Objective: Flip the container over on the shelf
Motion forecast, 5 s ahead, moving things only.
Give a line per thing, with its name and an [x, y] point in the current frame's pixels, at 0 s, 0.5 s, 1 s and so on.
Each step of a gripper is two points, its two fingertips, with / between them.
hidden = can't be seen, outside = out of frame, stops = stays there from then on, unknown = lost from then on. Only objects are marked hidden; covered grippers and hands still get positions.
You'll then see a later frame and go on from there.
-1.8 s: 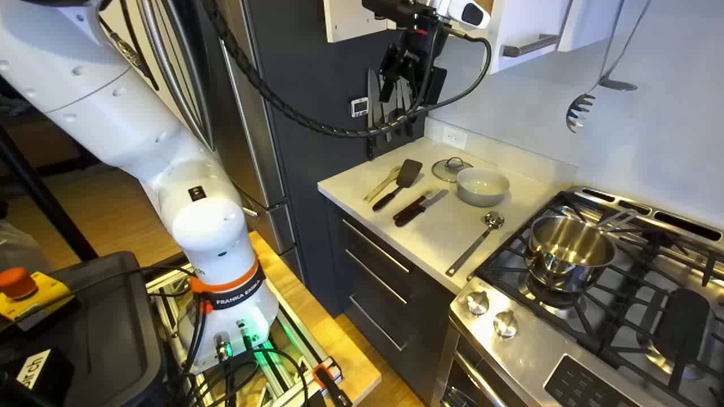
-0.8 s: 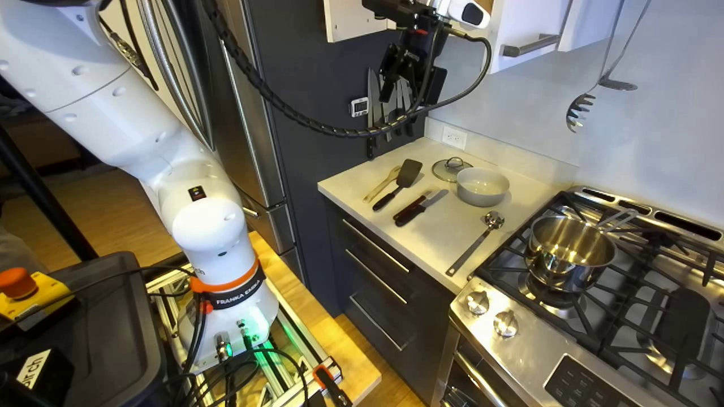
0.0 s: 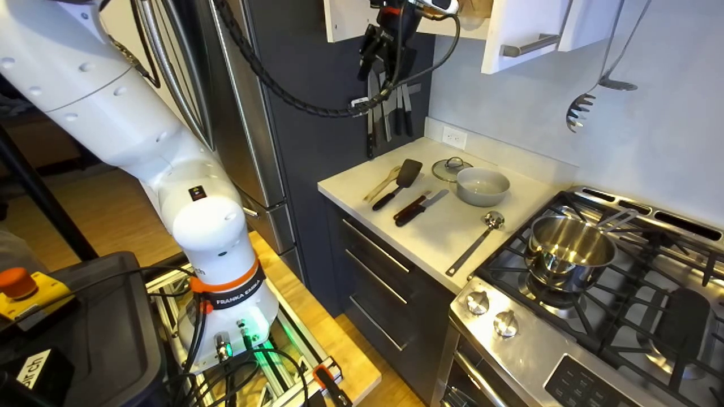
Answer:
gripper: [382, 100]/[363, 83] [359, 71]/[354, 51] [358, 69]/[354, 50] [393, 55]/[391, 31] [425, 39]/[426, 8] [435, 38]/[438, 6] [444, 32]/outside [457, 21]/outside [457, 12]/outside [457, 15]/outside [464, 16]/outside

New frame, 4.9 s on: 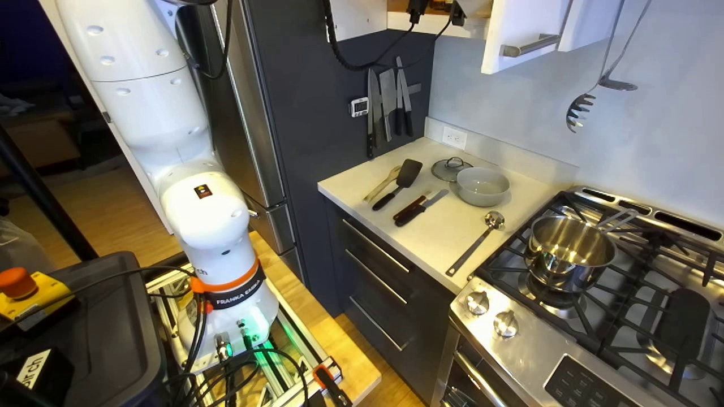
gripper: [464, 17]/outside [469, 6]/outside outside outside outside [436, 6]/[439, 3] [437, 4]/[439, 2] [437, 3]/[440, 1] outside stops

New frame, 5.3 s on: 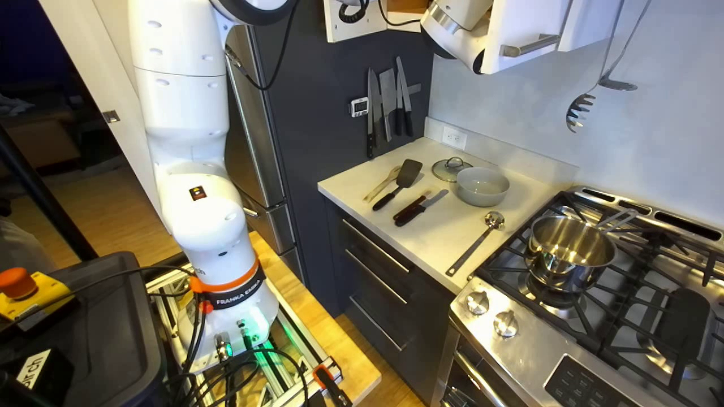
gripper: outside outside outside outside/[454, 2] outside/[459, 1] [429, 2]/[458, 5] [429, 4]/[458, 6] [429, 4]/[457, 6] outside outside [434, 4]/outside

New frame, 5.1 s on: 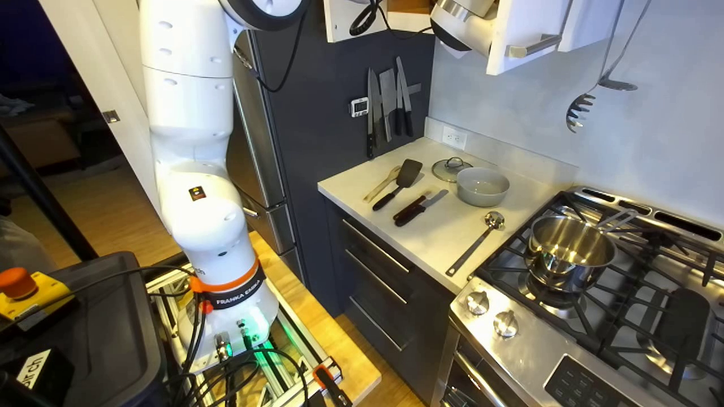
gripper: [435, 5]/outside [441, 12]/[472, 5] [445, 8]/outside [445, 18]/[476, 12] [446, 19]/[477, 10] [447, 23]/[478, 13] [447, 20]/[479, 11] [451, 16]/[484, 9] [450, 18]/[483, 13] [450, 15]/[483, 9] [453, 24]/[487, 14]

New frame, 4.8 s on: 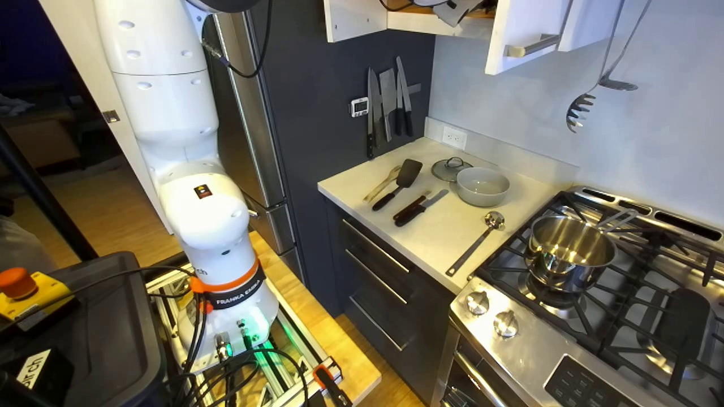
gripper: [451, 19]/[484, 11] [455, 23]/[488, 12] [452, 23]/[484, 10] [454, 30]/[485, 14] [464, 30]/[494, 10] [470, 38]/[498, 17] [474, 38]/[500, 16] [479, 23]/outside [479, 20]/outside [478, 19]/outside [489, 9]/outside

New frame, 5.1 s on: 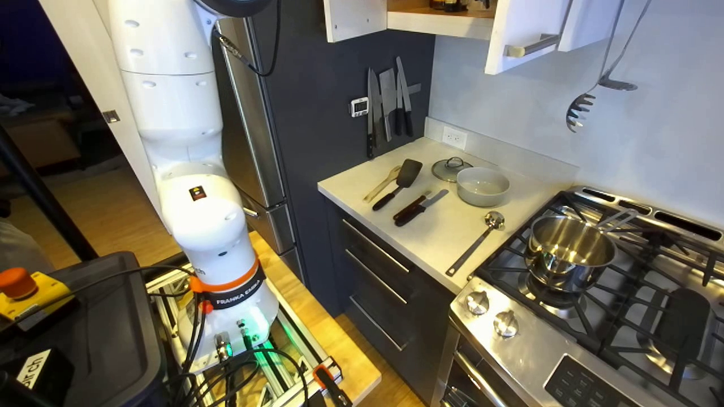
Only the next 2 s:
gripper: [488, 6]/outside outside outside outside outside

